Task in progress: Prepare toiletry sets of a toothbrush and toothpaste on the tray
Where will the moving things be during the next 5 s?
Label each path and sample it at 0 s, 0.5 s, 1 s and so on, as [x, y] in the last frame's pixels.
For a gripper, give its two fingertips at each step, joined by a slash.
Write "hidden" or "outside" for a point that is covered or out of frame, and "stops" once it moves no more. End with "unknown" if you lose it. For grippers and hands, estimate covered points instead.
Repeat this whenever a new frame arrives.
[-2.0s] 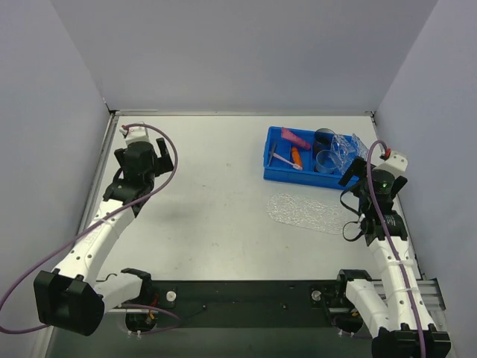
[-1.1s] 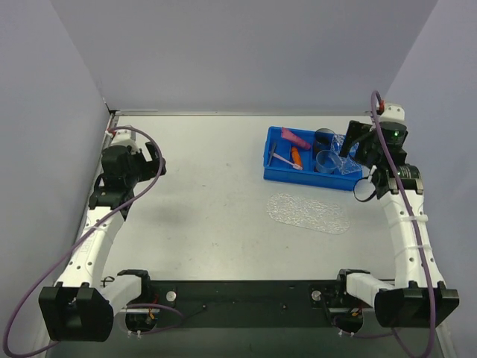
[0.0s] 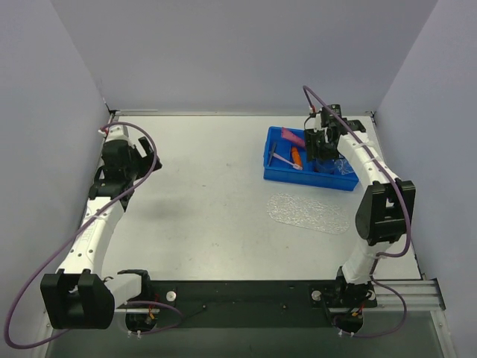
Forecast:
clear cup with brown base: [326, 163] [326, 163] [324, 163] [323, 163] [323, 162] [324, 161] [318, 160] [317, 159] [307, 165] [287, 185] [279, 191]
robot's left gripper: [134, 167]/[157, 158] [135, 168]/[158, 159] [136, 168]/[158, 159] [137, 170]/[159, 161] [137, 171]/[159, 162] [138, 171]/[160, 161] [140, 171]/[162, 162] [144, 171]/[165, 163] [147, 170]/[167, 162] [146, 178]/[167, 170] [147, 179]/[167, 171]
robot's right gripper: [309, 161]/[322, 160] [311, 162]/[319, 161] [312, 162]/[314, 161] [312, 162]/[314, 161] [315, 160]/[317, 159] [317, 155]/[319, 155] [316, 151]/[319, 150] [316, 149]/[319, 149] [305, 155]/[307, 154] [281, 182]/[283, 180] [274, 191]/[275, 189]

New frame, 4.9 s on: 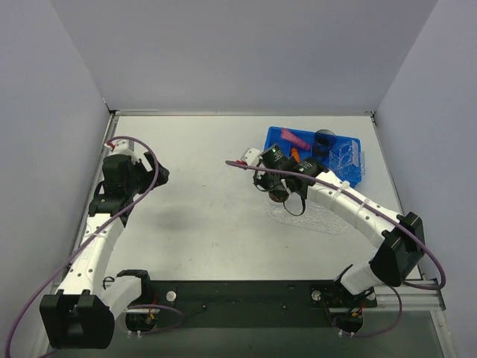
robot's right gripper: [273, 190]/[275, 188] [274, 193]/[276, 191] [275, 196]/[276, 194] [275, 199]/[276, 197] [274, 200]/[276, 195] [278, 180]/[289, 172] [291, 176]/[303, 175] [289, 188]/[299, 187] [289, 192]/[294, 191] stops

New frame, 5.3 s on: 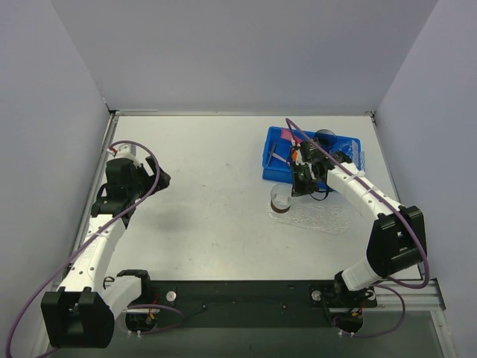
clear textured toothbrush holder: [347, 159] [347, 159] [347, 159] [347, 159] [347, 159] [347, 159] [346, 159] [347, 159] [347, 156] [344, 149] [333, 148]
robot's left gripper: [149, 185]/[169, 176] [149, 185]/[169, 177] [149, 186]/[169, 177] [149, 181]/[169, 173] [148, 180]/[168, 173] [149, 181]/[169, 173] [149, 180]/[169, 172] [149, 180]/[169, 172] [153, 169]/[173, 163] [201, 146]/[221, 143] [277, 129]/[295, 128]
robot's right gripper: [292, 195]/[295, 195] [293, 195]/[296, 195] [293, 188]/[310, 188] [334, 160]/[351, 163] [345, 157]/[365, 160] [347, 160]/[362, 163] [348, 162]/[358, 163] [349, 161]/[358, 163] [353, 155]/[362, 157] [350, 148]/[359, 151] [335, 153]/[344, 156]

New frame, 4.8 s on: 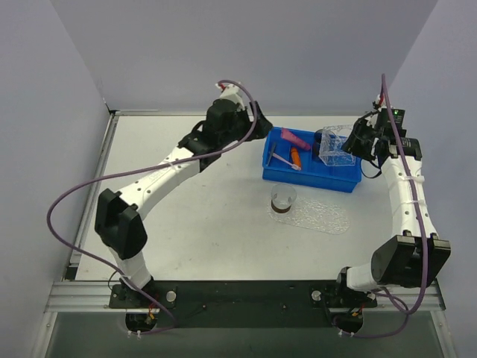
clear textured toothbrush holder: [338, 145] [323, 154] [321, 156] [320, 157] [323, 159] [327, 165] [330, 170] [331, 184] [332, 190] [328, 192] [327, 196]
robot's left gripper: [253, 128]/[272, 126] [291, 140]/[309, 140] [300, 151]/[315, 153] [306, 157]/[310, 157] [310, 159]/[313, 159] [315, 162]/[317, 163] [316, 163]/[318, 164] [317, 177]/[319, 179] [320, 176]/[321, 178] [319, 179]/[321, 182] [319, 181]/[321, 184]
robot's right gripper: [343, 148]/[351, 151] [329, 158]/[337, 160] [327, 159]/[335, 162] [325, 160]/[333, 163] [327, 164]/[336, 167] [326, 172]/[345, 178] [346, 158]/[369, 166] [343, 160]/[358, 165] [335, 168]/[348, 170] [336, 177]/[351, 177] [335, 183]/[346, 183]

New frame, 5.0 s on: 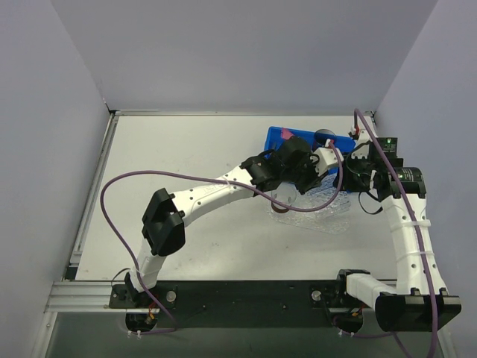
clear textured toothbrush holder: [326, 196] [326, 197] [334, 201] [338, 208] [335, 201] [330, 183] [324, 163] [323, 163] [321, 165] [319, 168] [323, 169]
robot's left gripper: [319, 181]/[320, 184] [319, 183]/[320, 186] [320, 177]/[325, 184] [320, 172]/[327, 182] [315, 166]/[324, 175] [296, 153]/[307, 153] [304, 154]/[314, 152] [309, 155]/[312, 154] [310, 157]/[311, 156] [315, 157]/[316, 157] [316, 159]/[316, 158]
robot's right gripper: [335, 184]/[344, 183] [334, 185]/[339, 185] [339, 190]/[344, 191] [344, 197]/[347, 197] [340, 196]/[342, 197] [336, 162]/[338, 163] [331, 154]/[332, 155] [330, 155]/[332, 156] [333, 160]/[336, 161] [330, 165]/[337, 168] [332, 165]/[338, 168]

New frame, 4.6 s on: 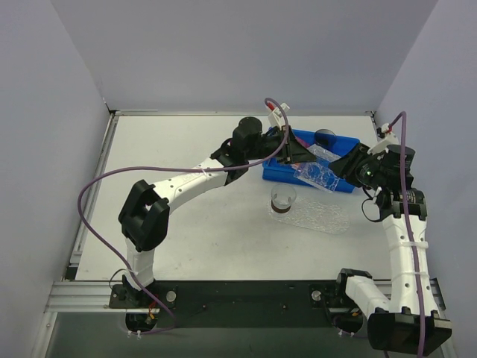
clear textured toothbrush holder: [318, 168] [324, 169] [330, 170] [329, 181] [325, 195] [320, 205] [313, 211] [311, 211] stops
robot's left gripper: [316, 158]/[316, 158] [316, 160]/[316, 160] [314, 162]/[319, 161] [300, 159]/[310, 157] [253, 141]/[268, 145] [230, 149]/[247, 152] [223, 145]/[240, 148] [223, 147]/[239, 149] stops
robot's right gripper: [330, 165]/[338, 168] [334, 165]/[336, 166] [341, 166]/[345, 168] [346, 174]/[350, 176] [336, 191]/[339, 193] [329, 199]/[332, 200] [323, 204]/[327, 205] stops

